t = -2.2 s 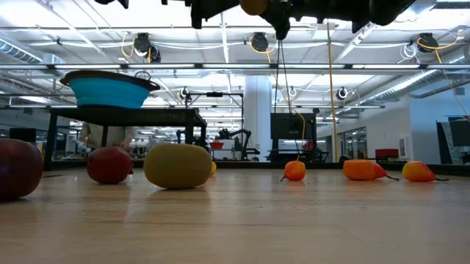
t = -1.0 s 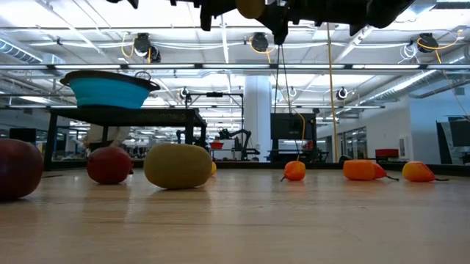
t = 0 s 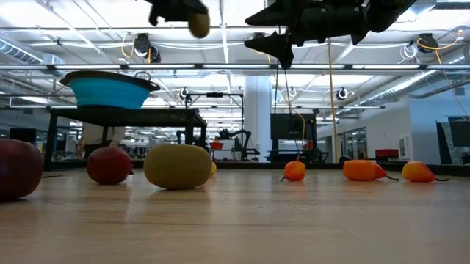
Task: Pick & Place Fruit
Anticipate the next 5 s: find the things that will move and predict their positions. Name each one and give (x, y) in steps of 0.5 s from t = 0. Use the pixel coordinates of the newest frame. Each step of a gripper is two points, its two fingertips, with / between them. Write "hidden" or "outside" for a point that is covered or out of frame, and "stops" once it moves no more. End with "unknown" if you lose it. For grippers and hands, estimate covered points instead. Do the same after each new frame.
brown kiwi: (199, 23) (159, 37) (140, 59) hidden hidden hidden hidden hidden hidden hidden hidden
robot's left gripper: (201, 17)/(207, 11) (158, 32)/(167, 28) (140, 60)/(151, 56) (134, 72)/(145, 70) (129, 85)/(140, 84) (129, 85)/(140, 85) (130, 86)/(143, 85) (124, 77)/(141, 75) (136, 40)/(143, 31) (139, 16)/(139, 16) (142, 12)/(142, 12)
robot's right gripper: (246, 22)/(245, 42) (246, 31)/(247, 47) (247, 36)/(247, 42) (247, 38)/(247, 39) (247, 37)/(247, 37) (247, 37)/(247, 37) (247, 37)/(247, 38) (247, 37)/(247, 37) (247, 37)/(247, 37) (247, 37)/(247, 37) (247, 18)/(247, 18)

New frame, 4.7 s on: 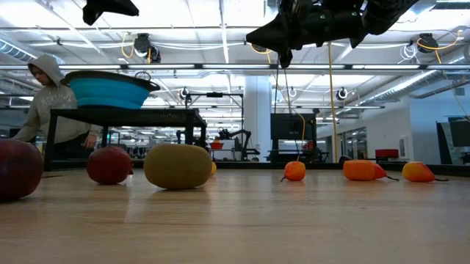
robot's left gripper: (139, 15)/(139, 13) (143, 12)/(143, 12) (119, 9)/(119, 9) outside outside outside outside (203, 52)/(203, 52) (185, 99)/(186, 99) (179, 108)/(203, 97) (160, 124)/(198, 108)
robot's right gripper: (247, 36)/(247, 36) (249, 9)/(248, 9) outside (258, 5)/(257, 6) outside/(306, 0) outside outside outside stops

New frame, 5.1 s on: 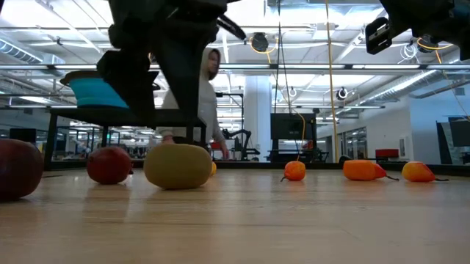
brown kiwi: (178, 166) (178, 166) (176, 165) (176, 165) (210, 88) hidden hidden hidden hidden hidden hidden
robot's left gripper: (154, 130)/(190, 118) (162, 153)/(197, 145) (165, 169)/(192, 167) (170, 181)/(186, 183) (209, 118)/(223, 106) outside outside outside outside outside outside

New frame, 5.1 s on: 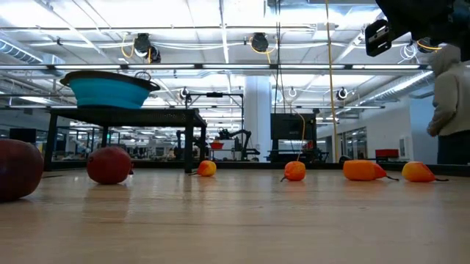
brown kiwi: hidden hidden hidden hidden hidden (161, 35) (135, 50) (109, 64) (93, 73) hidden hidden
robot's left gripper: outside outside outside outside outside (161, 45)/(174, 44) (126, 69)/(138, 69) (89, 73)/(103, 75) (94, 83)/(109, 87) (89, 85)/(105, 90) (87, 84)/(106, 90)
robot's right gripper: outside outside (365, 5)/(364, 5) (358, 11)/(357, 12) stops

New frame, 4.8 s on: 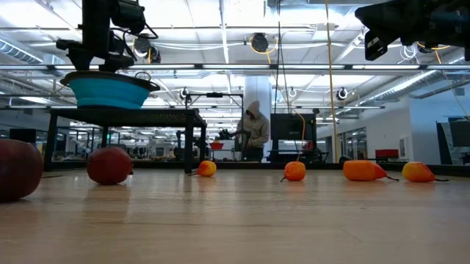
robot's left gripper: (87, 85)/(105, 90) (96, 73)/(115, 74) (118, 49)/(129, 43) (138, 36)/(144, 32) (141, 32)/(148, 26) (128, 42)/(137, 35) (134, 76)/(148, 68) (101, 118)/(135, 116) (87, 153)/(113, 171) (85, 163)/(104, 184) (85, 169)/(98, 182)
robot's right gripper: (356, 13)/(356, 13) (356, 13)/(356, 13) (356, 13)/(356, 13) (356, 13)/(356, 13) (356, 14)/(356, 14) (356, 14)/(356, 14) (356, 22)/(356, 22) stops

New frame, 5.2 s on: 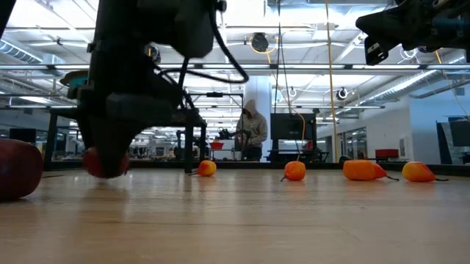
red pomegranate: (106, 160) (170, 50) hidden hidden hidden hidden hidden hidden (199, 12) (163, 35) (143, 41)
robot's left gripper: (88, 164)/(97, 174) (171, 70)/(184, 58) outside outside outside outside outside outside (200, 28)/(216, 10) (158, 49)/(174, 38) (140, 53)/(153, 46)

